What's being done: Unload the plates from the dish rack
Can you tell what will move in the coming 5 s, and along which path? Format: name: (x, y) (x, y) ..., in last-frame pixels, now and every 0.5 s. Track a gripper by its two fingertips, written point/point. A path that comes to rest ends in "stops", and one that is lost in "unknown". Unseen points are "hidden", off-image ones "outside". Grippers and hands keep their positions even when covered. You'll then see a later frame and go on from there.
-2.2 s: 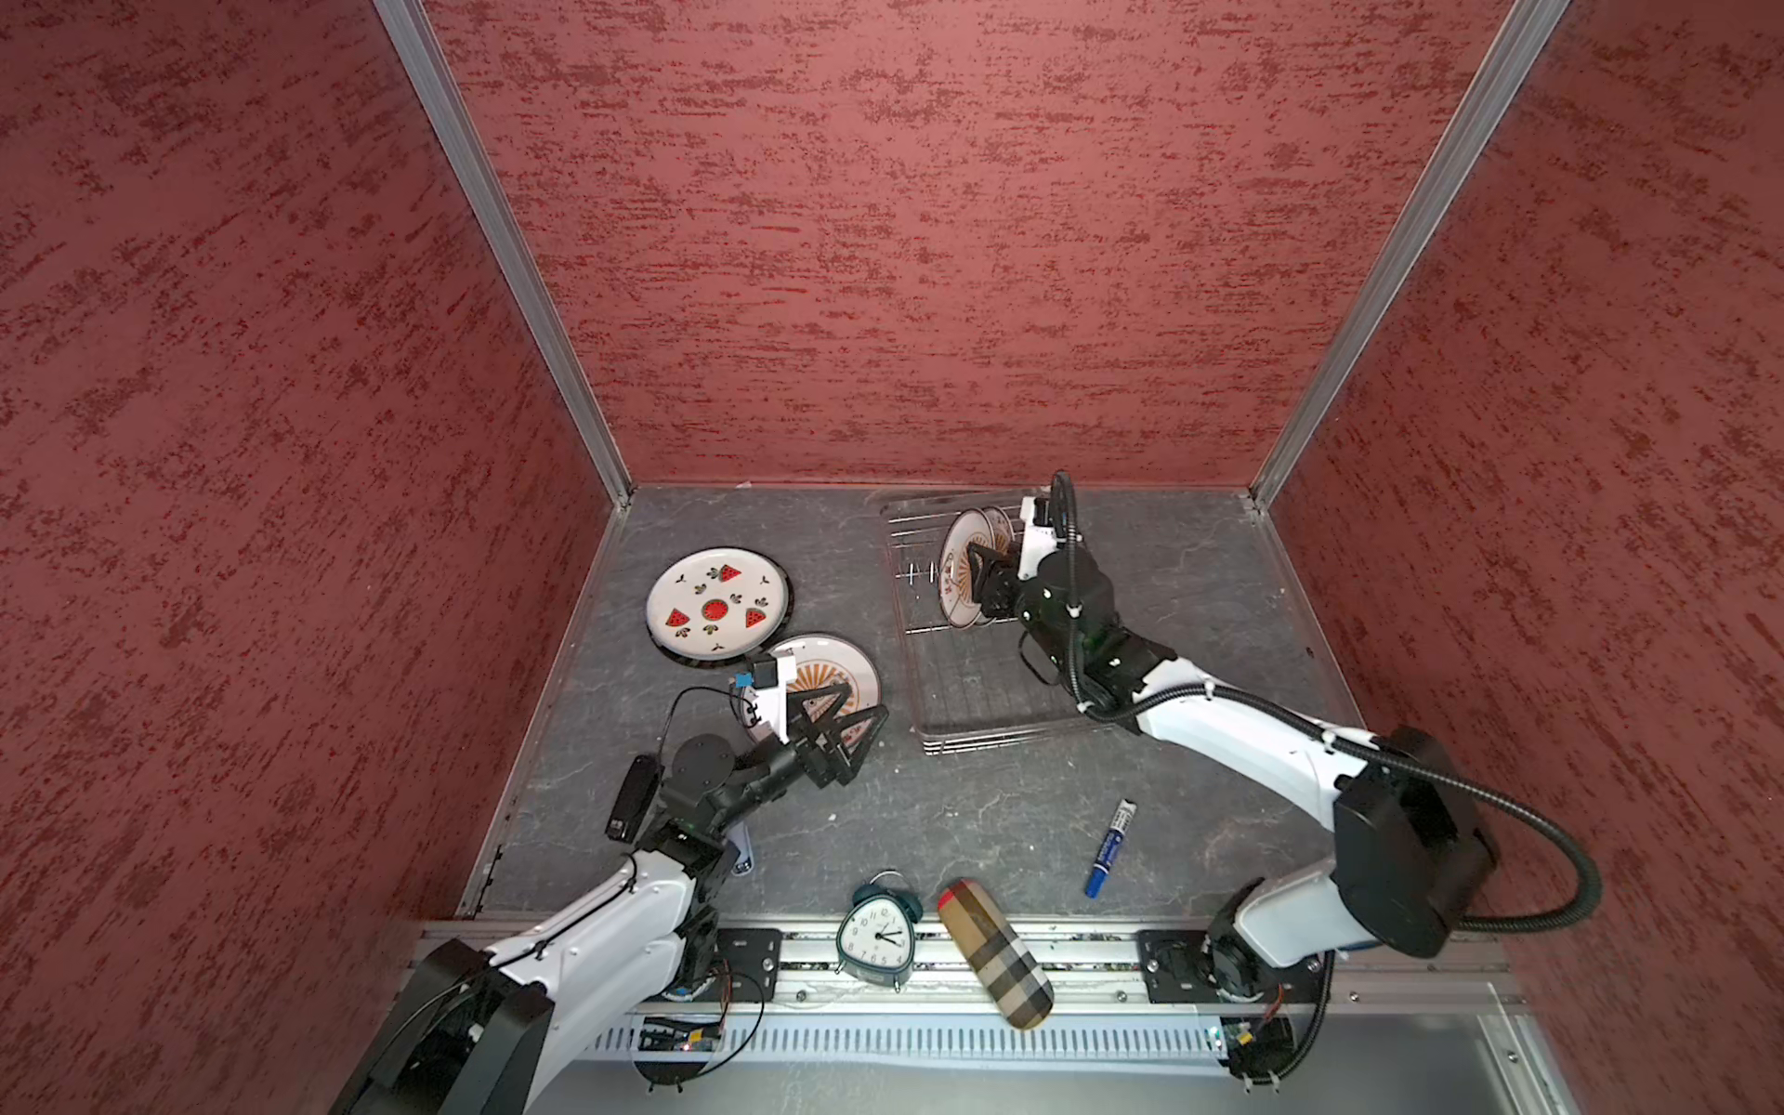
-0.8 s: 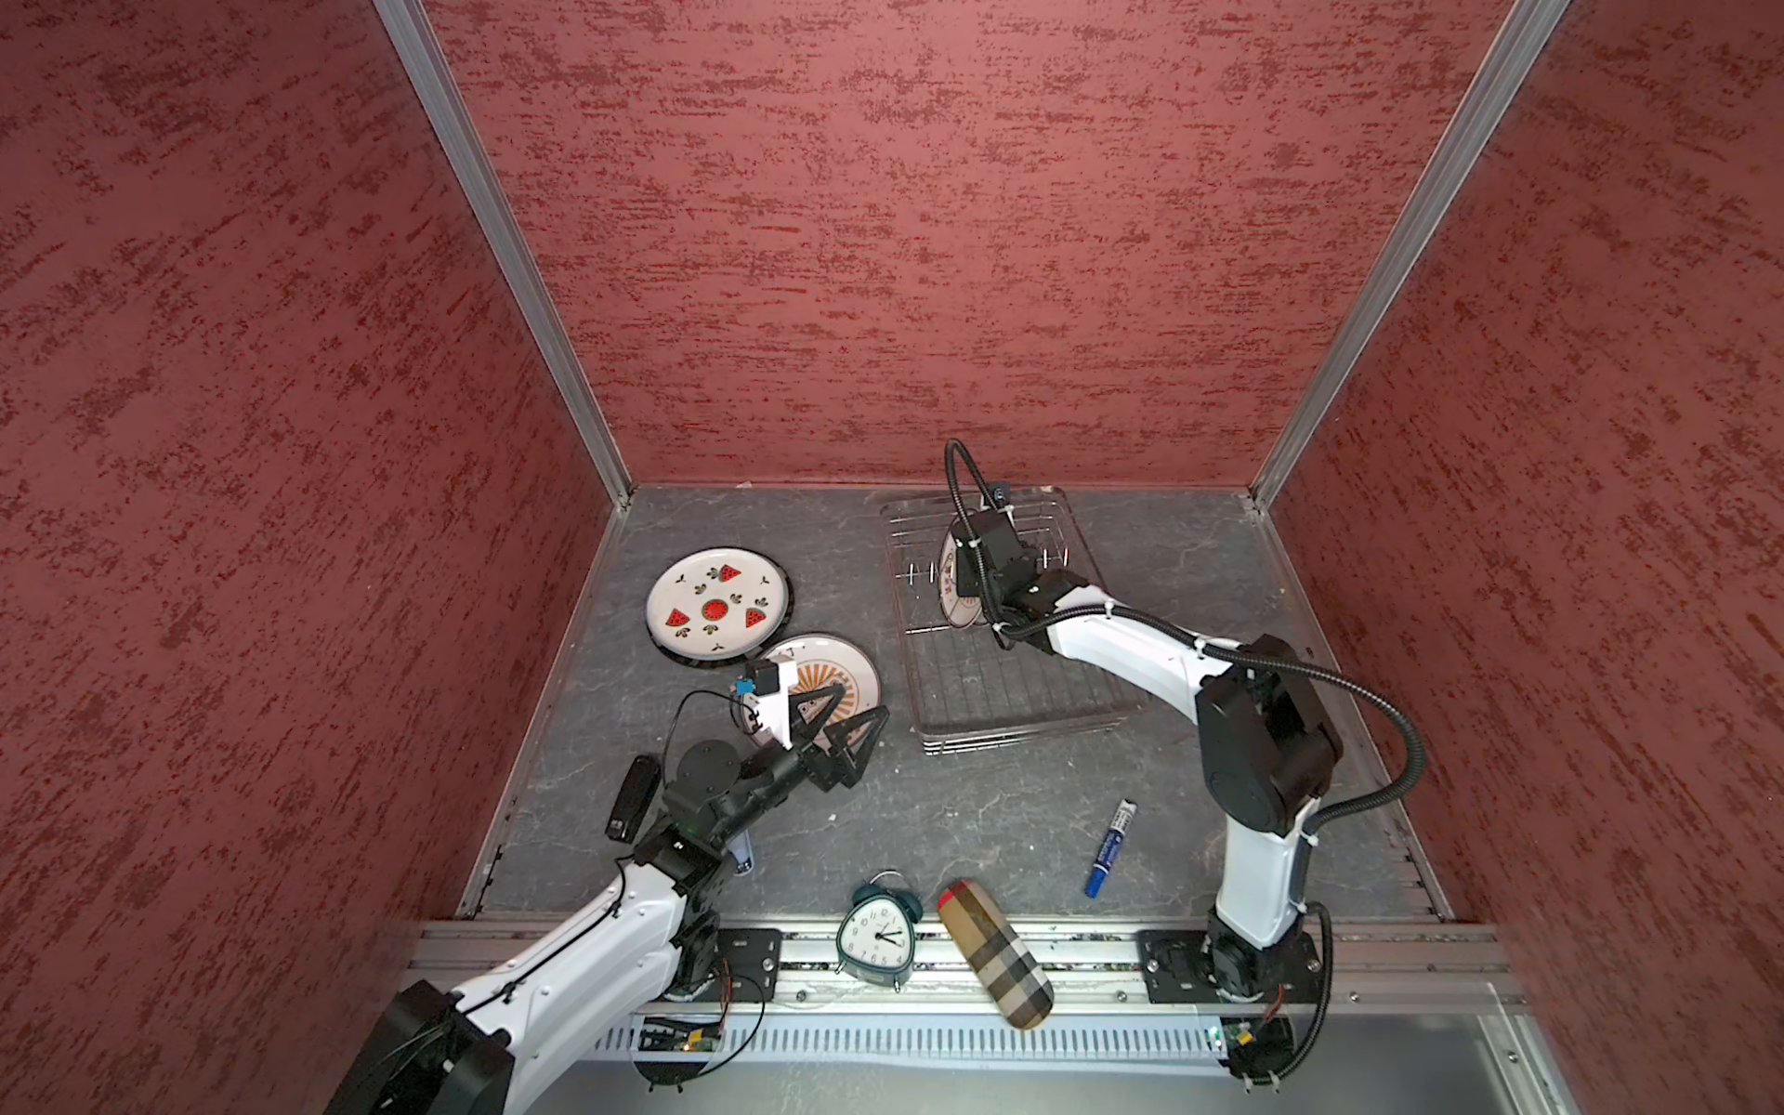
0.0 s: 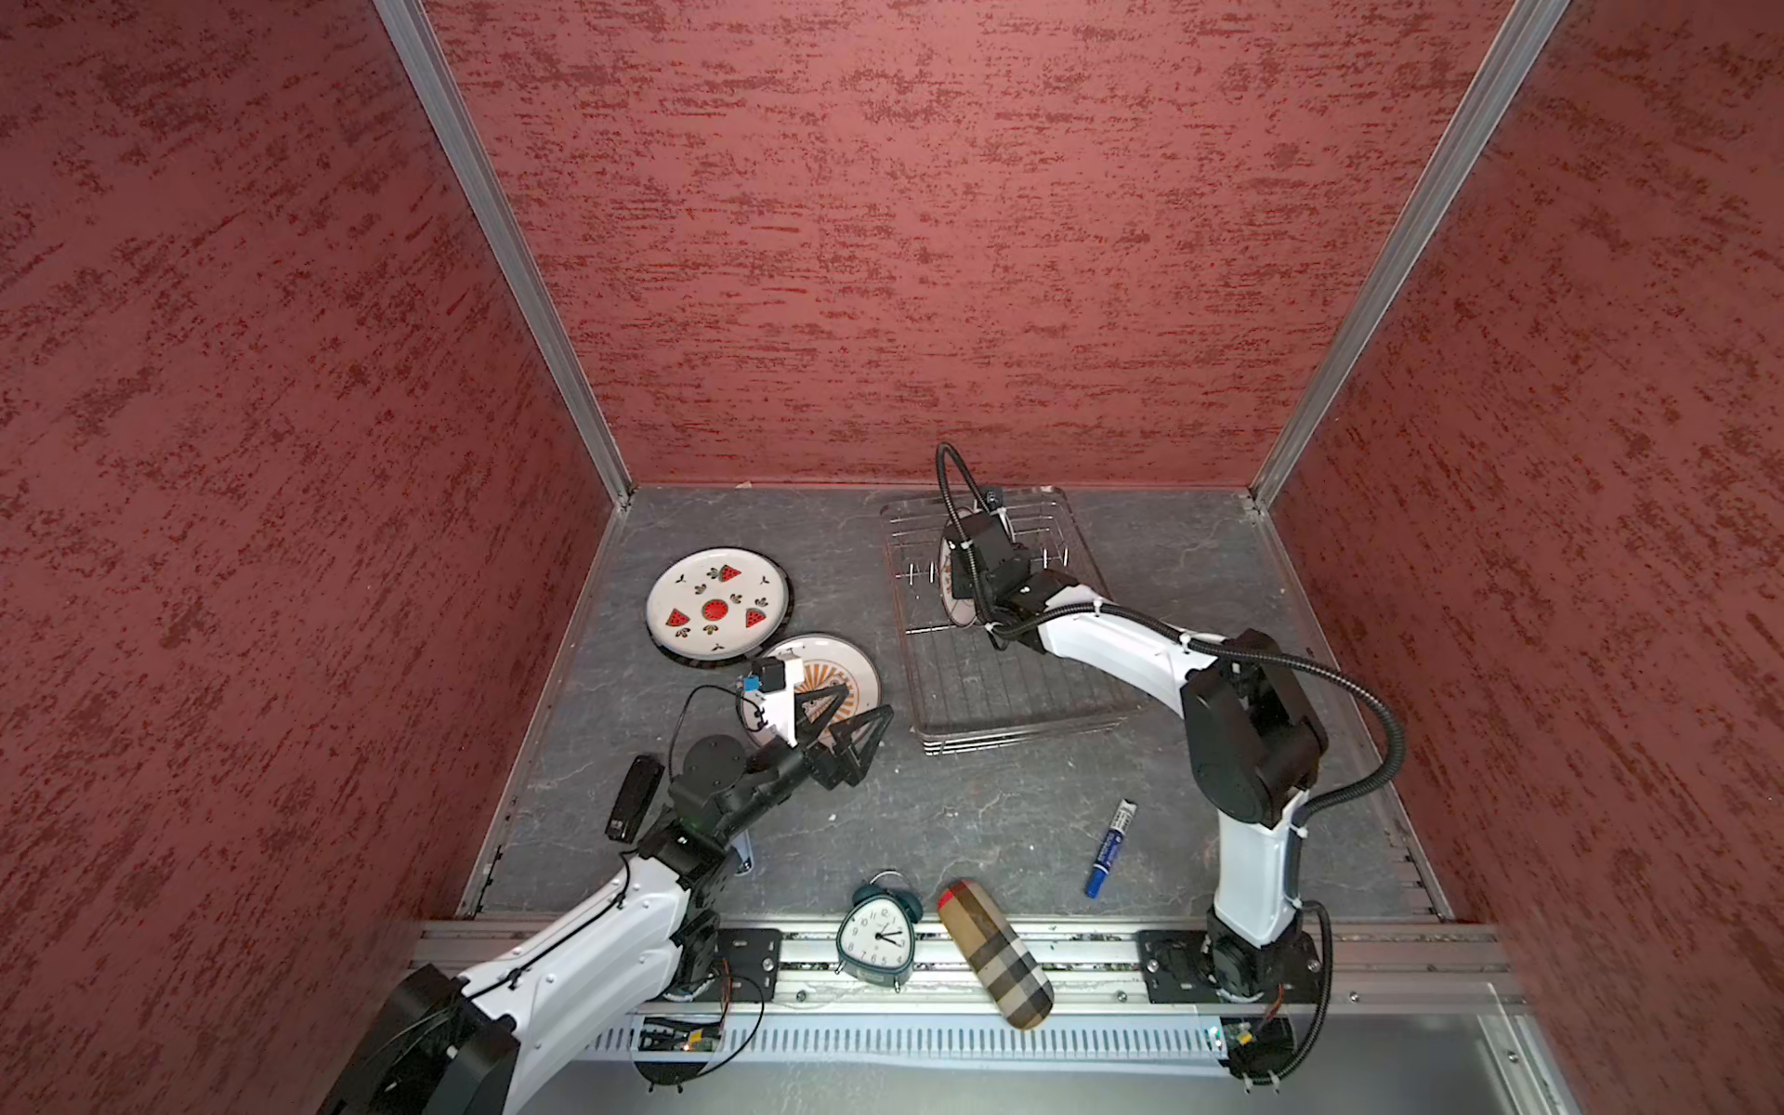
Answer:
white plate with orange sunburst: (962, 571) (967, 557) (978, 552) (989, 598) (1001, 644) (967, 666) (939, 670) (917, 677) stops
robot's right gripper: (986, 550)/(991, 550) (993, 535)/(998, 535) (1007, 542)/(1012, 542) (1025, 583)/(1029, 583) (1044, 643)/(1047, 642) (1015, 655)/(1016, 652) (979, 651)/(980, 649) (963, 660)/(964, 656) stops

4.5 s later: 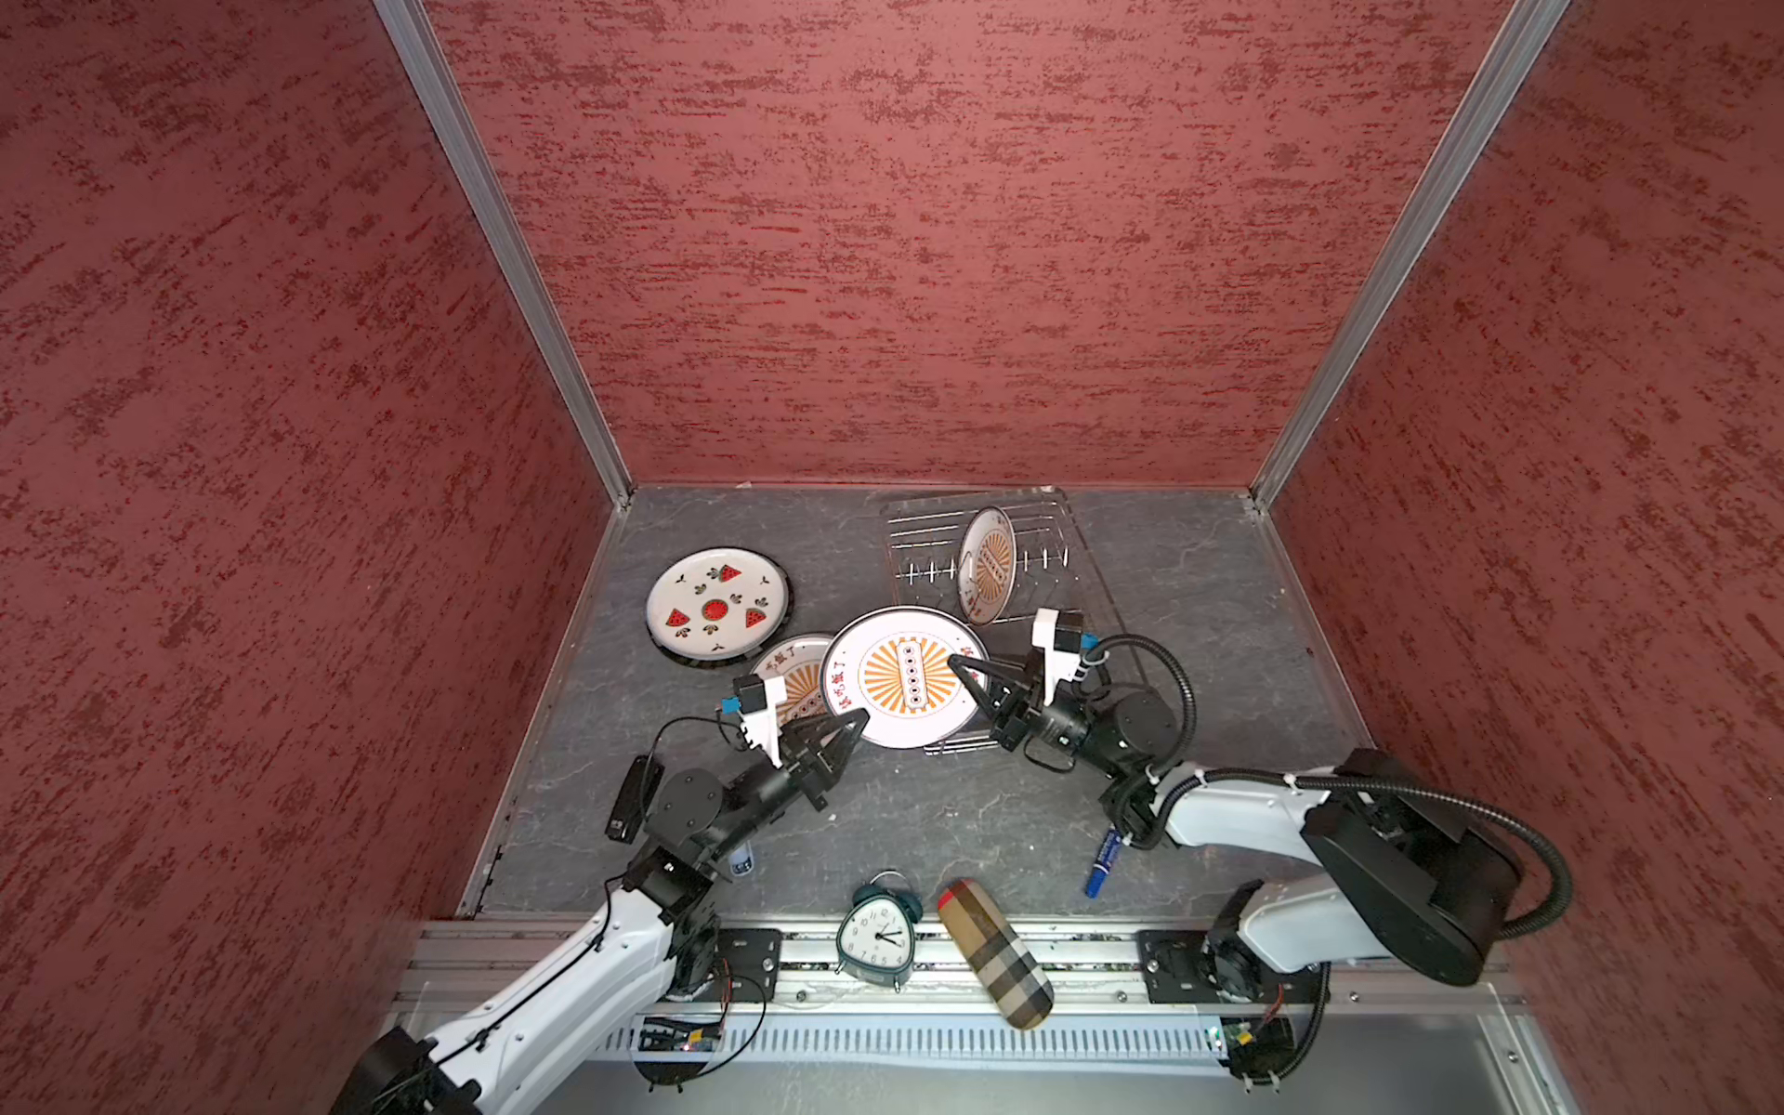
white plate with orange sunburst: (906, 677) (907, 682) (908, 687) (900, 683) (878, 677) (839, 669) (825, 681) (812, 692) stops
robot's left gripper: (863, 711)/(868, 715) (865, 713)/(867, 715) (870, 719)/(871, 721) (859, 718)/(861, 719) (842, 719)/(844, 719) (813, 716)/(815, 716) (783, 724)/(785, 723) (783, 741)/(784, 738) (785, 746)/(786, 743) (787, 742)/(789, 737) (778, 746)/(787, 724)
robot's right gripper: (950, 658)/(952, 654) (949, 657)/(950, 654) (937, 672)/(959, 635) (965, 668)/(997, 629) (970, 664)/(1004, 626) (939, 660)/(979, 623) (875, 679)/(917, 630) (857, 694)/(902, 643) stops

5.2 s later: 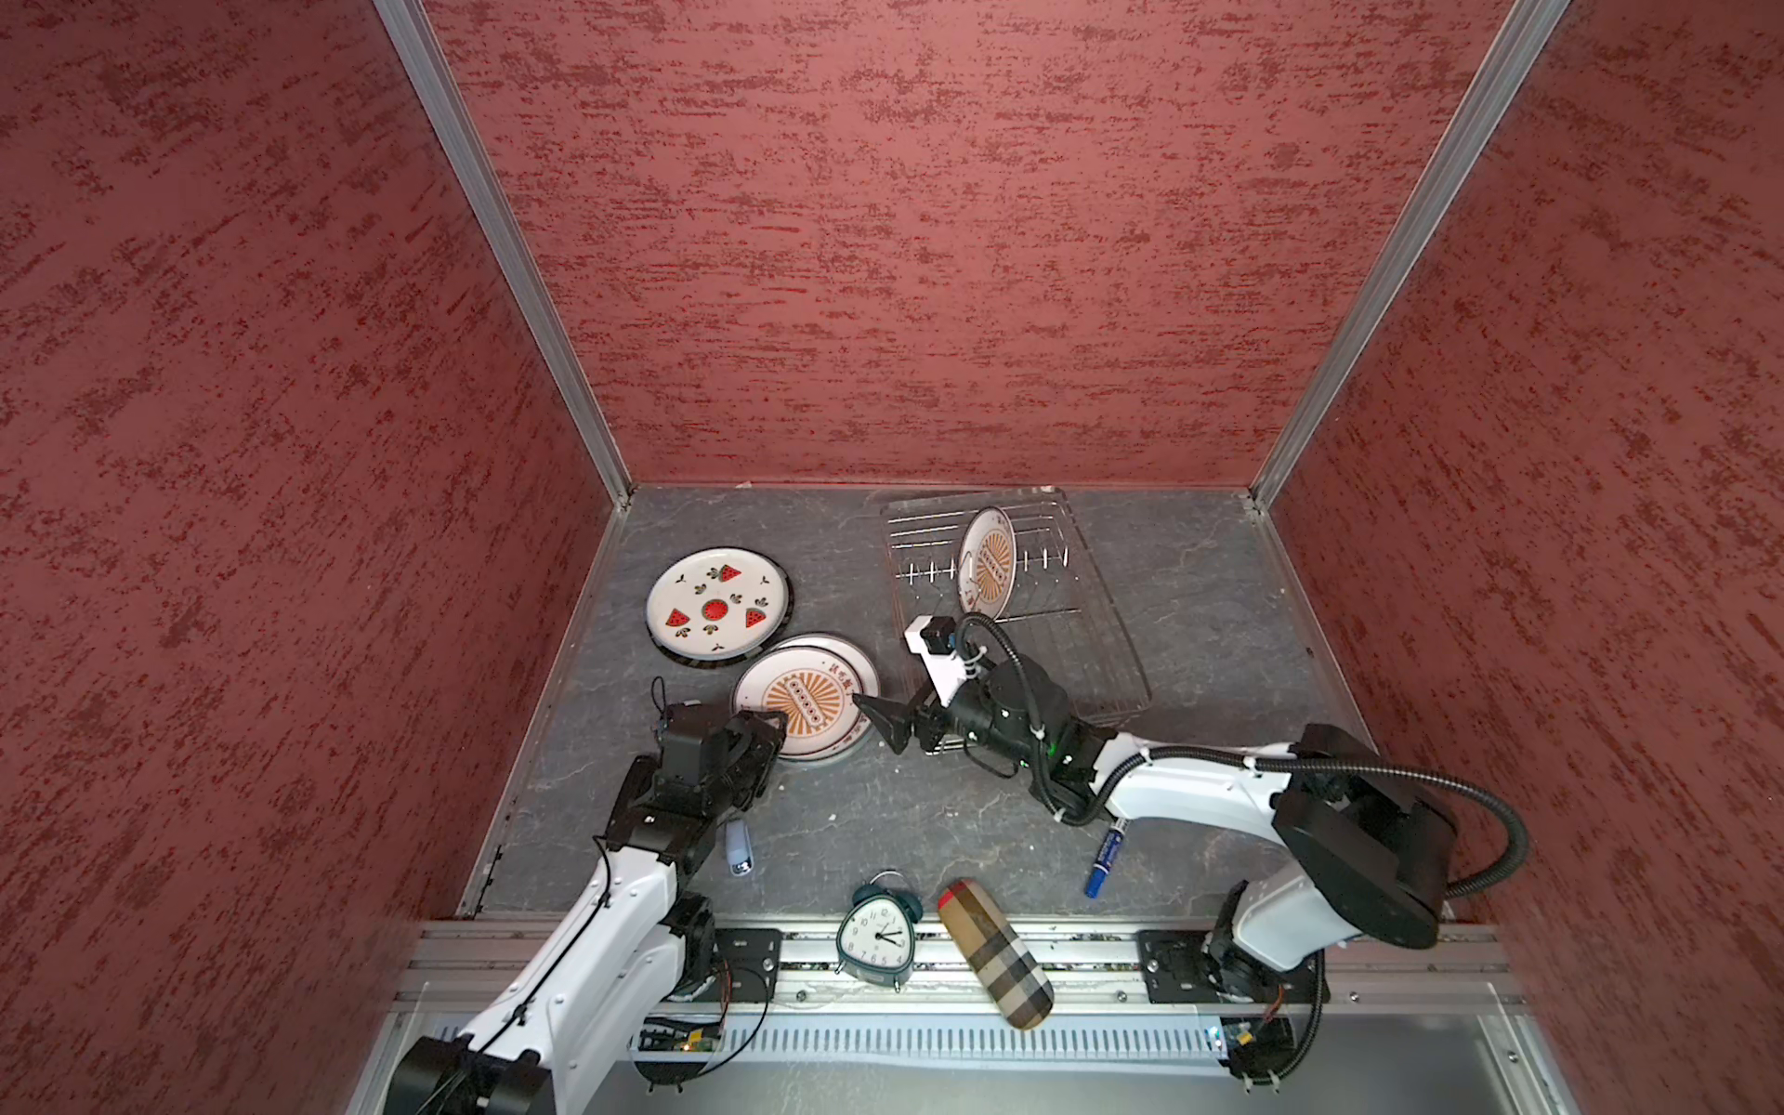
robot's left gripper: (773, 745)/(785, 715) (777, 741)/(792, 713) (767, 741)/(788, 707) (773, 740)/(792, 714) (769, 739)/(781, 724) (765, 741)/(780, 721) (751, 739)/(777, 702) (787, 716)/(829, 700) (834, 701)/(866, 719) stops
robot's right gripper: (854, 697)/(899, 646) (853, 699)/(899, 647) (854, 699)/(900, 647) (853, 695)/(900, 643) (854, 693)/(902, 642) (854, 692)/(902, 641) (855, 692)/(903, 641) (872, 675)/(925, 635) (968, 586)/(1025, 581) (991, 547)/(1028, 550) (1007, 545)/(1022, 546)

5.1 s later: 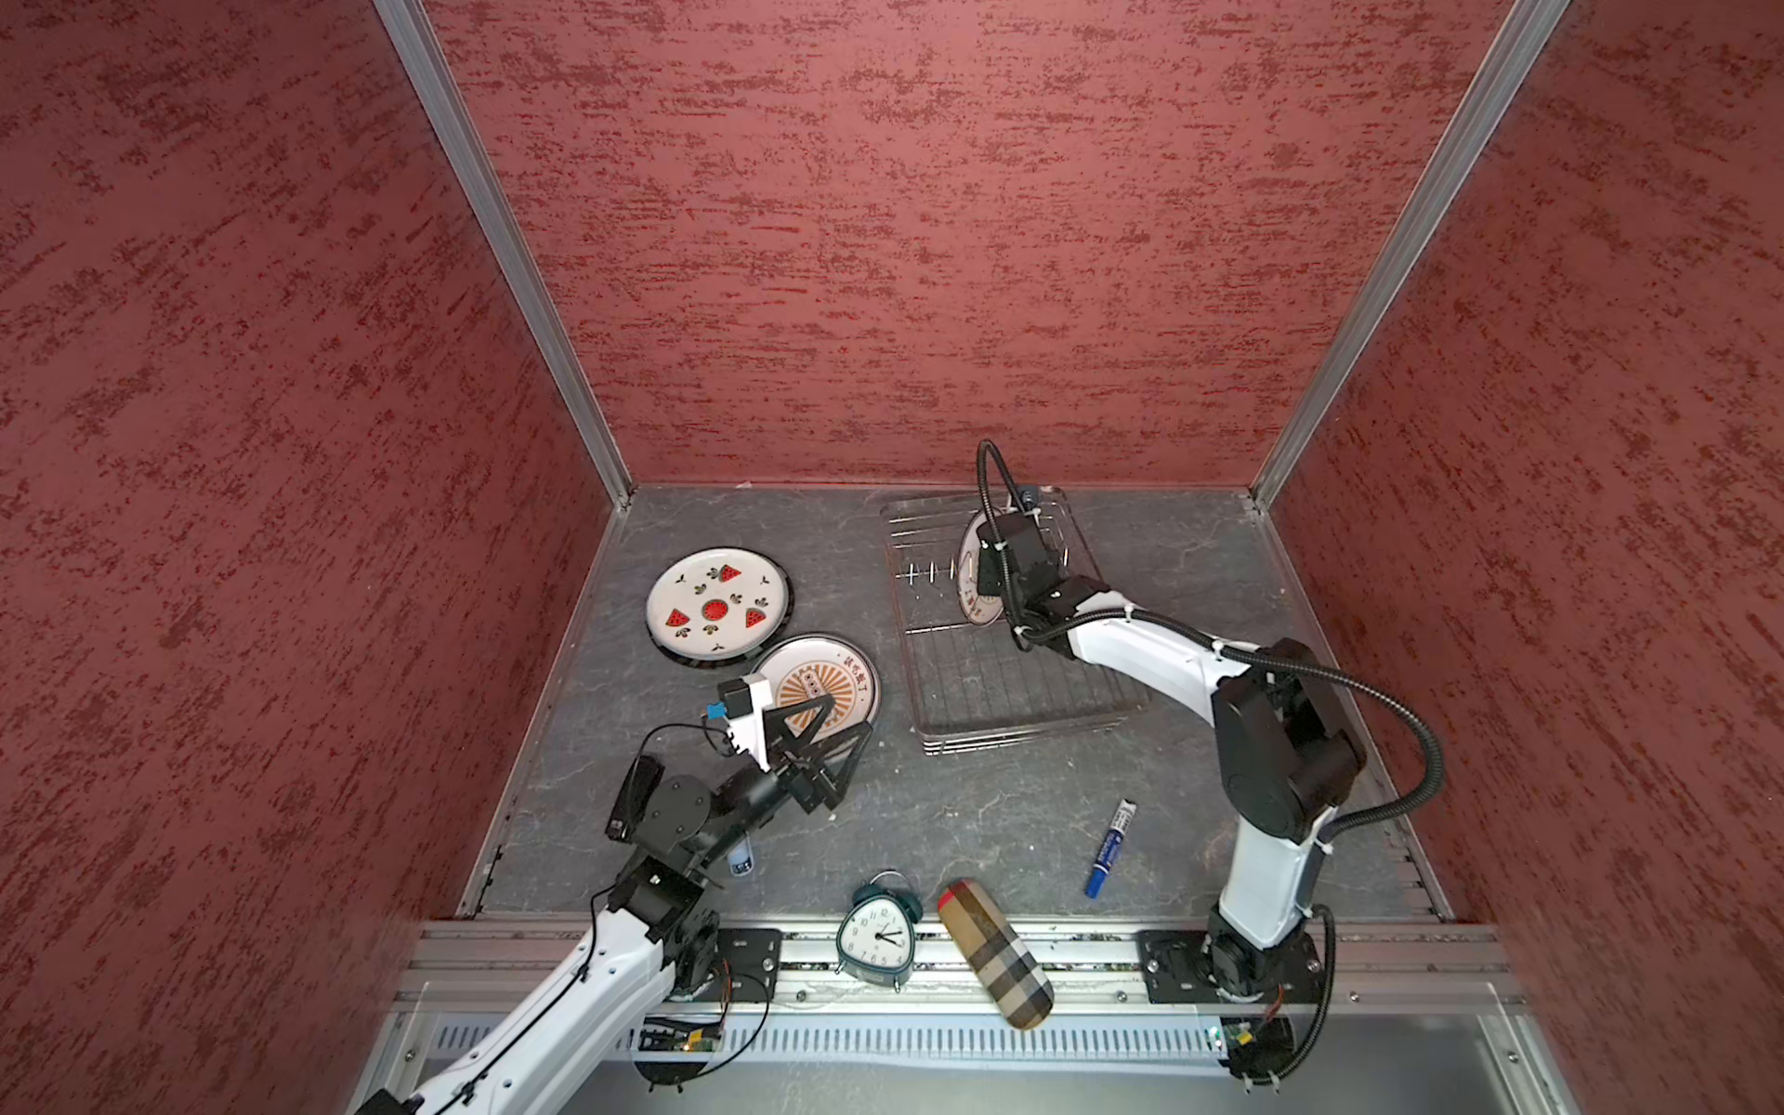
white plate with orange sunburst: (987, 563) (984, 563) (987, 563) (997, 551) (1004, 554) (998, 576) (964, 629) (947, 661) (932, 687) stops
robot's left gripper: (834, 700)/(870, 727) (835, 702)/(871, 728) (834, 700)/(870, 726) (831, 699)/(868, 724) (832, 700)/(870, 726) (835, 704)/(874, 728) (853, 711)/(886, 742) (859, 712)/(891, 744) (869, 720)/(889, 742) stops
robot's right gripper: (1008, 548)/(1019, 548) (1012, 545)/(1018, 545) (1012, 543)/(1016, 543) (1025, 528)/(1029, 528) (1050, 542)/(1055, 542) (1043, 568)/(1047, 567) (1016, 615)/(1018, 613) (999, 649)/(1000, 647) (983, 663)/(985, 660) (972, 672)/(973, 669) (969, 667)/(971, 662)

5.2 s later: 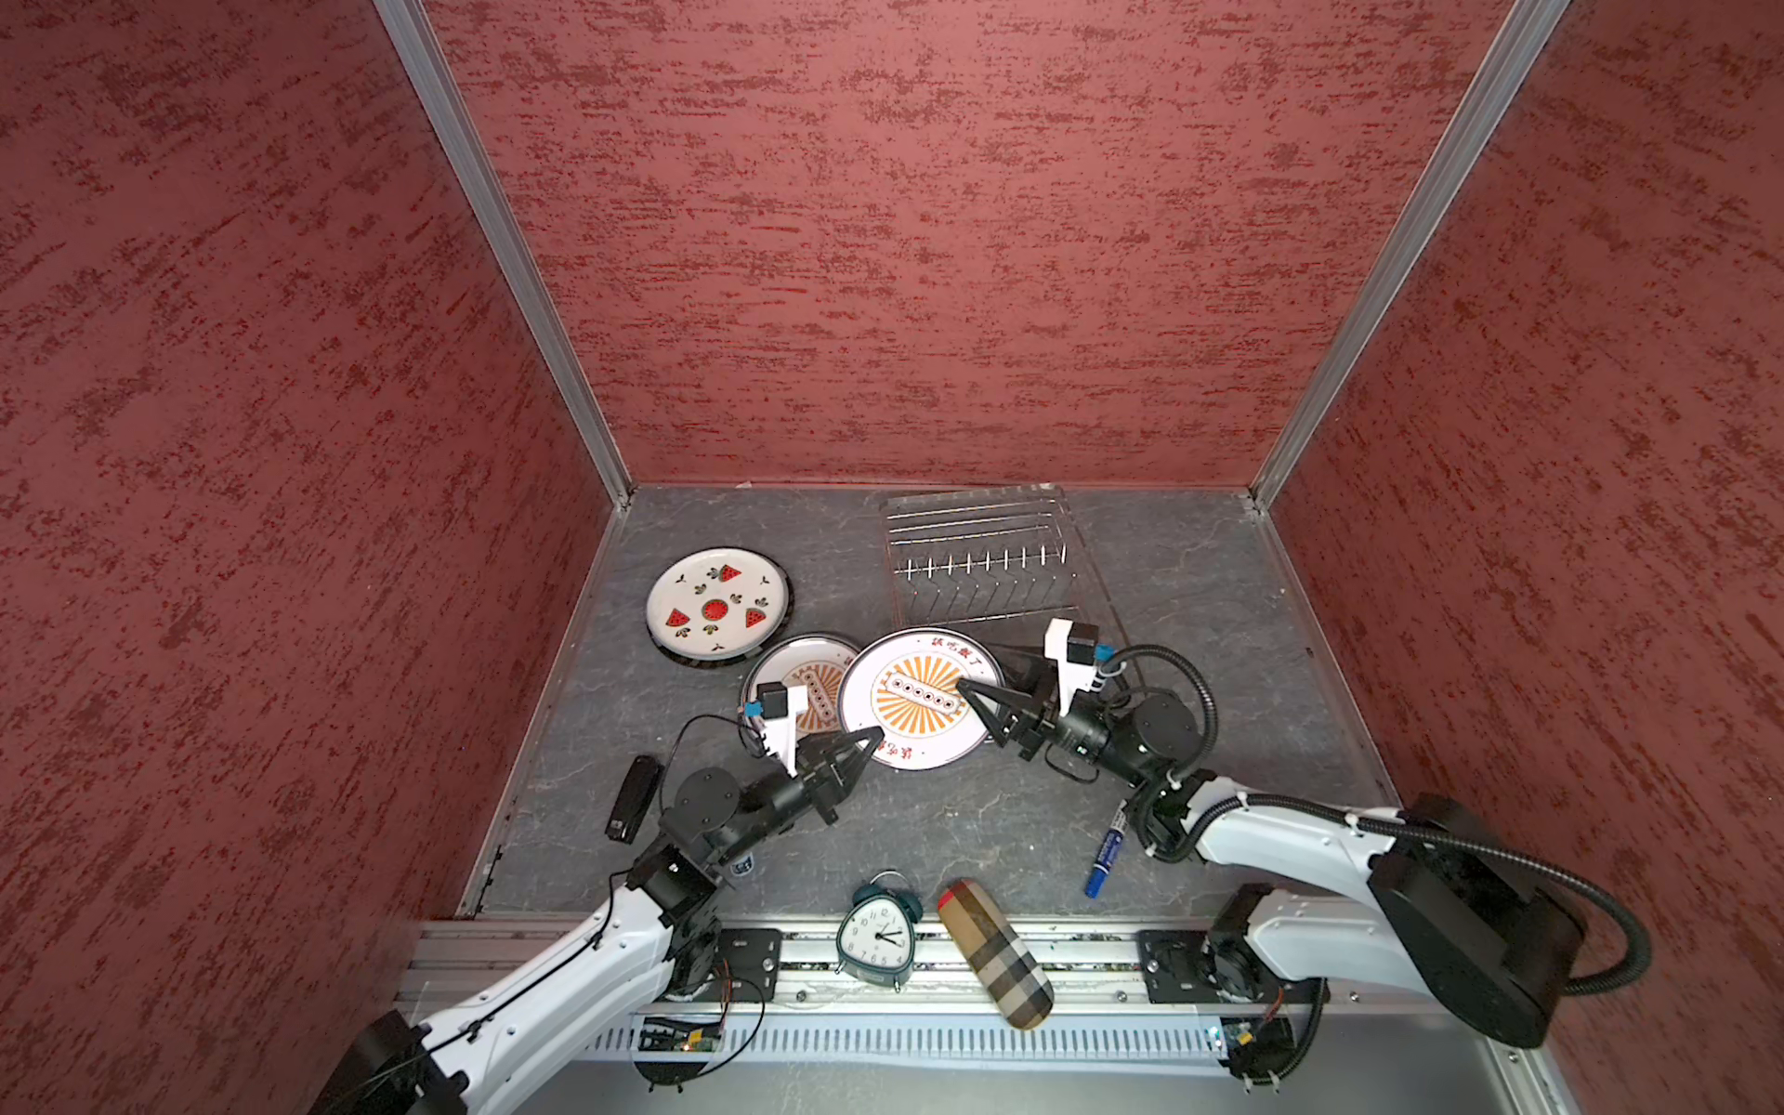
white plate with orange sunburst: (923, 697) (907, 692) (886, 686) (849, 672) (813, 675) (795, 686) (803, 697) stops
robot's left gripper: (880, 730)/(881, 731) (867, 728)/(868, 729) (852, 727)/(854, 727) (821, 720)/(823, 720) (790, 723)/(791, 722) (783, 741)/(785, 738) (791, 743)/(793, 740) (791, 743)/(793, 738) (789, 746)/(794, 734) (783, 753)/(796, 720) (775, 751)/(785, 727)
robot's right gripper: (959, 681)/(977, 648) (962, 679)/(994, 632) (963, 682)/(995, 634) (929, 677)/(962, 629) (885, 684)/(922, 636) (866, 689)/(904, 641) (854, 694)/(893, 644) stops

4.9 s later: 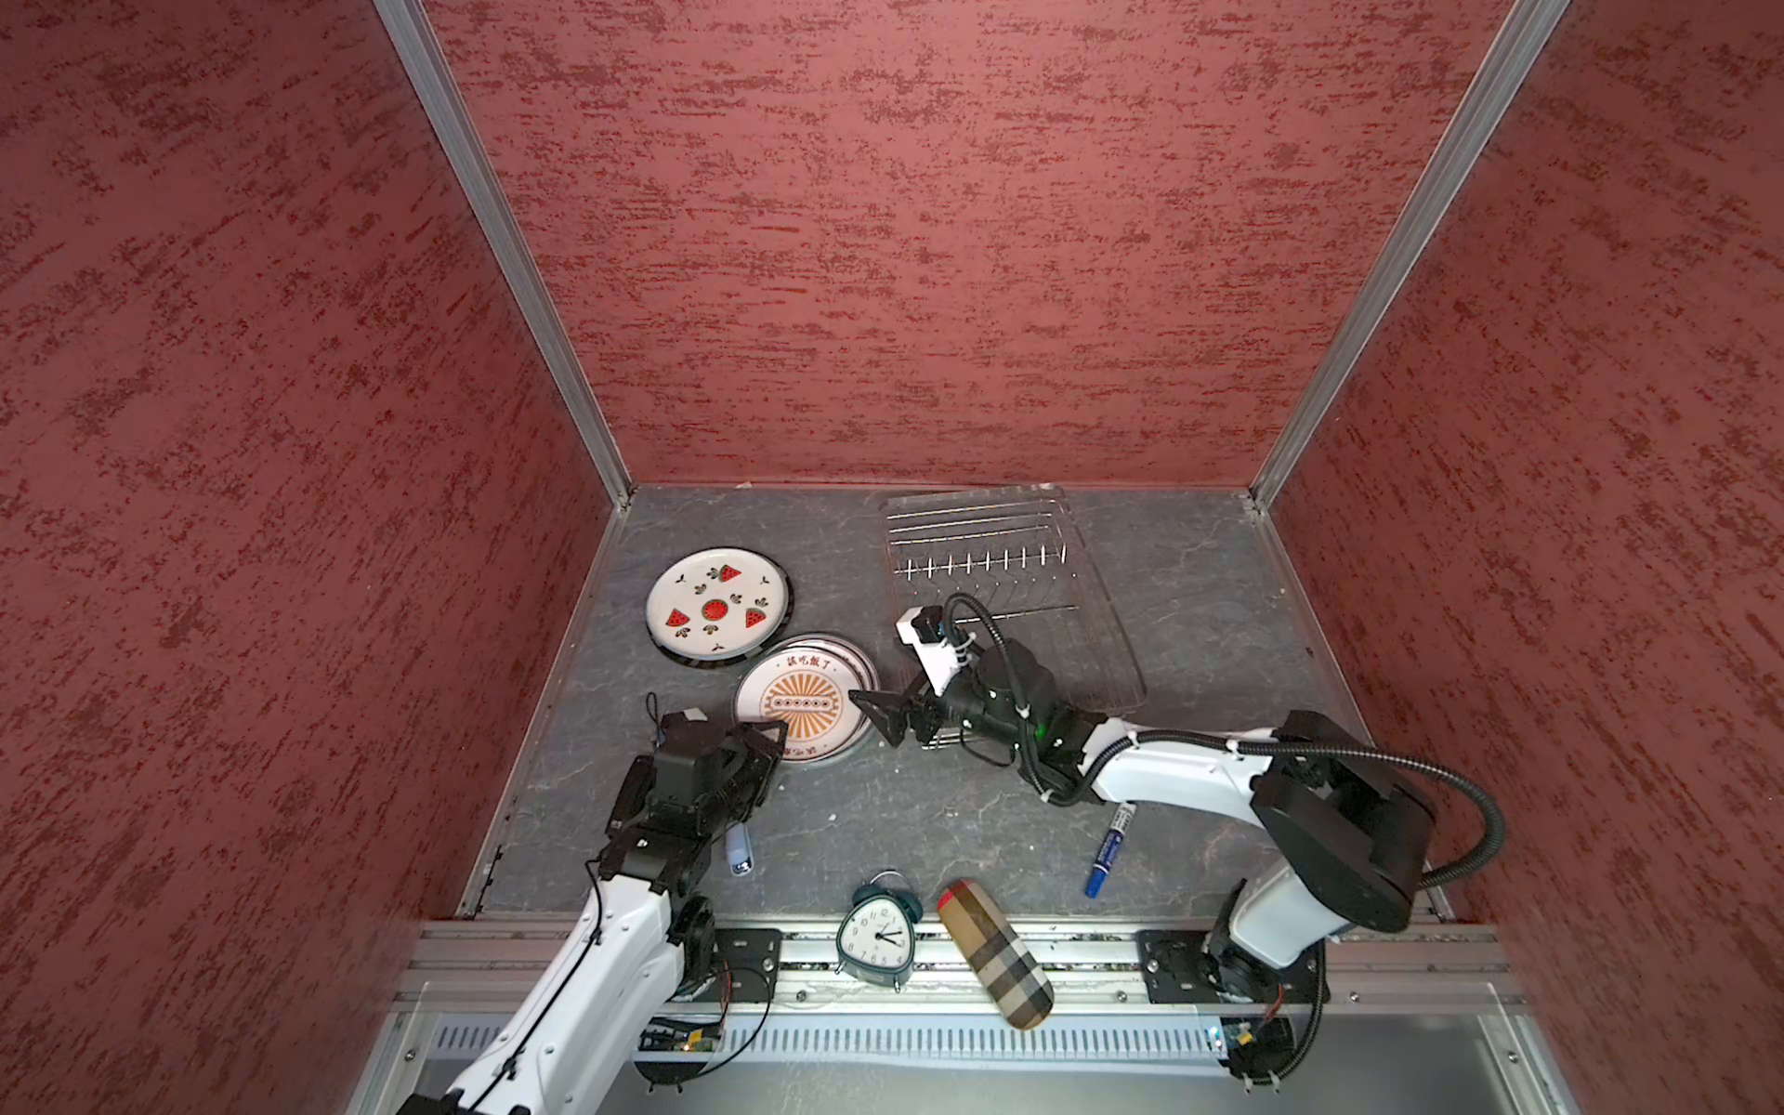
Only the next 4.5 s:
robot's left gripper: (775, 752)/(786, 725) (777, 747)/(788, 724) (762, 742)/(779, 705) (760, 752)/(783, 705) (731, 685)/(770, 657) (674, 644)/(740, 614) (652, 689)/(722, 664) (672, 640)/(739, 625) (680, 622)/(746, 610) (681, 622)/(747, 610)
robot's right gripper: (850, 694)/(893, 645) (847, 694)/(891, 646) (849, 690)/(894, 643) (854, 693)/(899, 645) (975, 600)/(1035, 576) (1164, 584)/(1228, 609) (1175, 645)/(1244, 664) (1168, 634)/(1237, 650) (1173, 618)/(1242, 634) (1173, 619)/(1242, 634)

